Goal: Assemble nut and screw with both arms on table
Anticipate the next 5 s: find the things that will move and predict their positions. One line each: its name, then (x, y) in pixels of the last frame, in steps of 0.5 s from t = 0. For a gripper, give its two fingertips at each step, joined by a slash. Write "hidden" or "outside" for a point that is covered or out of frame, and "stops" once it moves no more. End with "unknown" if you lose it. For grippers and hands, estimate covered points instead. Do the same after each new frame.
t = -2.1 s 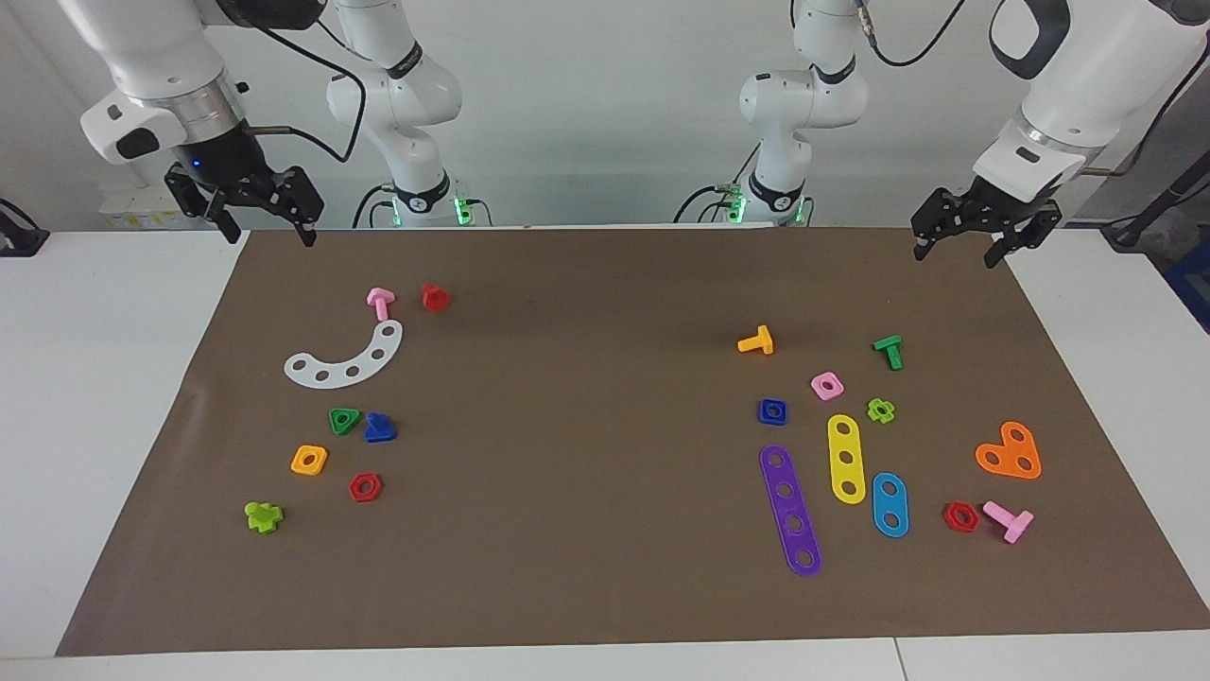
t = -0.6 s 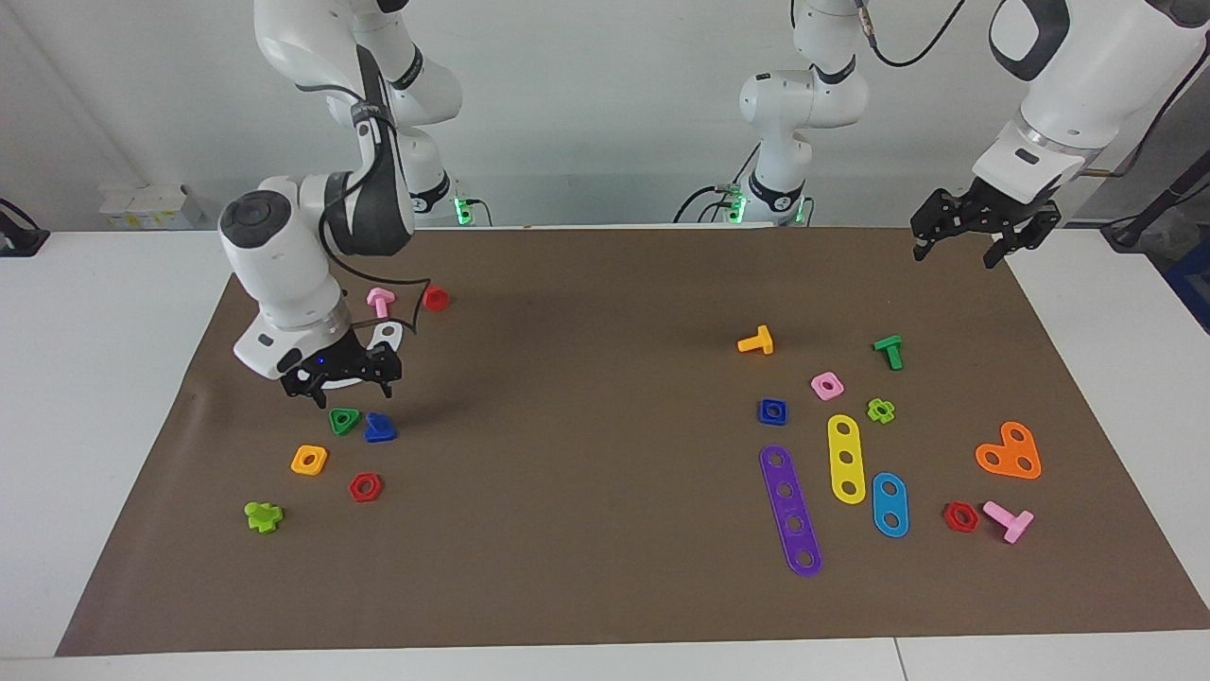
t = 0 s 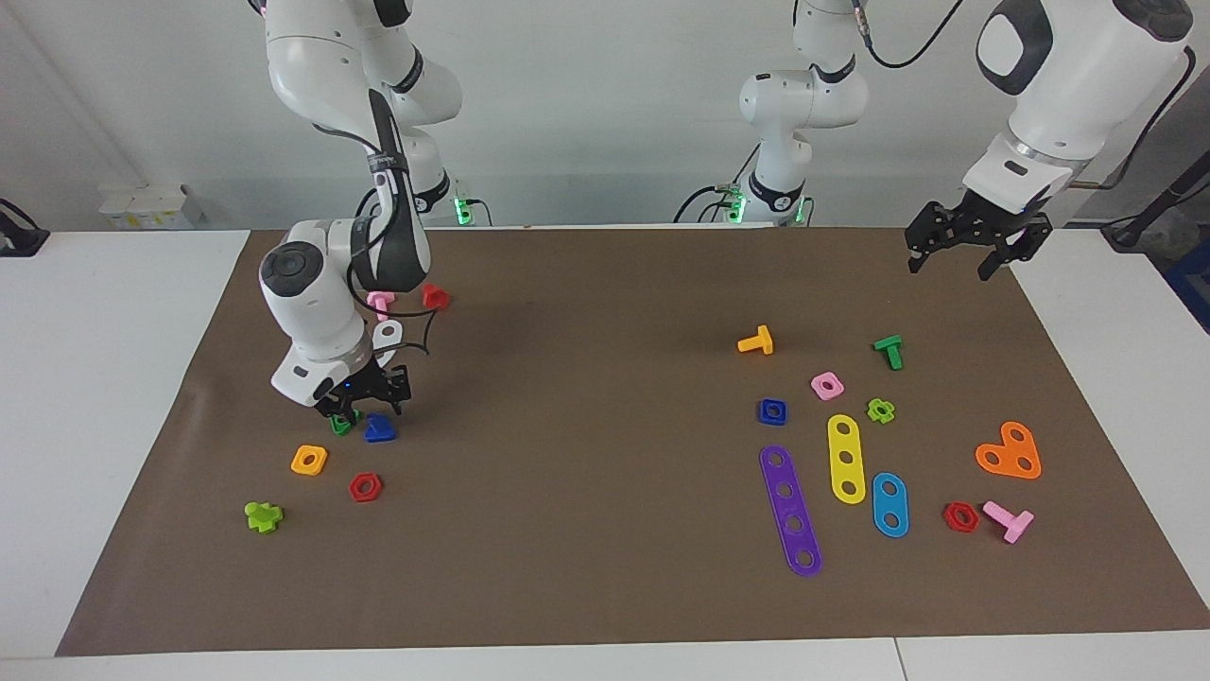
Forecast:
blue triangular-head screw: (380, 428) (381, 428) (382, 429) (393, 425) (435, 414) (589, 411) (636, 421) stops
robot's left gripper: (918, 267)/(984, 273) (848, 308)/(910, 317) (811, 372)/(866, 374) (783, 410)/(833, 412) (767, 418)/(814, 421) (759, 415)/(805, 418) (757, 412)/(799, 415) (756, 412)/(792, 415) (758, 410)/(786, 412) (759, 409)/(784, 411) (741, 410)/(767, 413)
robot's right gripper: (354, 421)/(396, 412) (369, 422)/(396, 416) (368, 426)/(392, 419) (373, 426)/(384, 423) (448, 403)/(460, 402) (607, 396)/(618, 396) (632, 416)/(643, 416) (596, 413)/(644, 416) (385, 371)/(453, 376) (252, 290)/(322, 295) (245, 268)/(312, 272)

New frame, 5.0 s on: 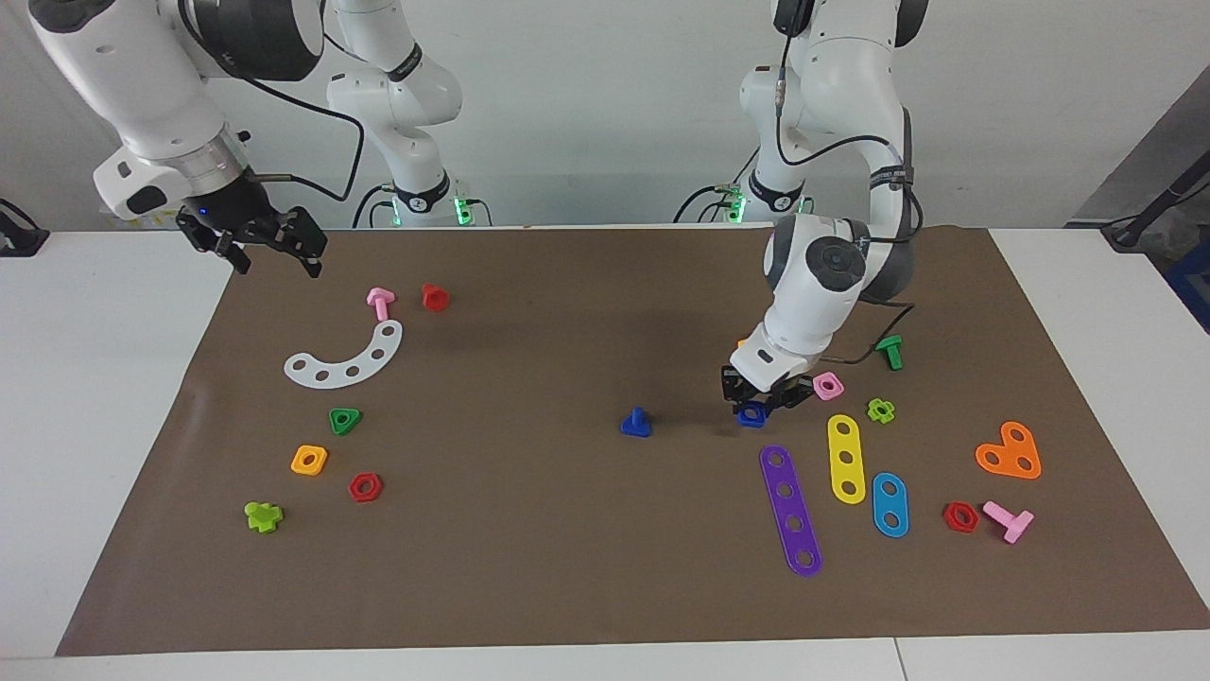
blue square nut: (751, 414) (707, 413) (642, 413) (639, 410) stops
robot's left gripper: (739, 410)/(764, 413) (665, 413)/(691, 417) (626, 406)/(652, 410) (625, 405)/(651, 409) (624, 402)/(649, 406) (625, 401)/(650, 405) (622, 402)/(647, 406) (623, 402)/(649, 407) (612, 401)/(661, 409) (700, 422)/(754, 423) (893, 393)/(951, 398)

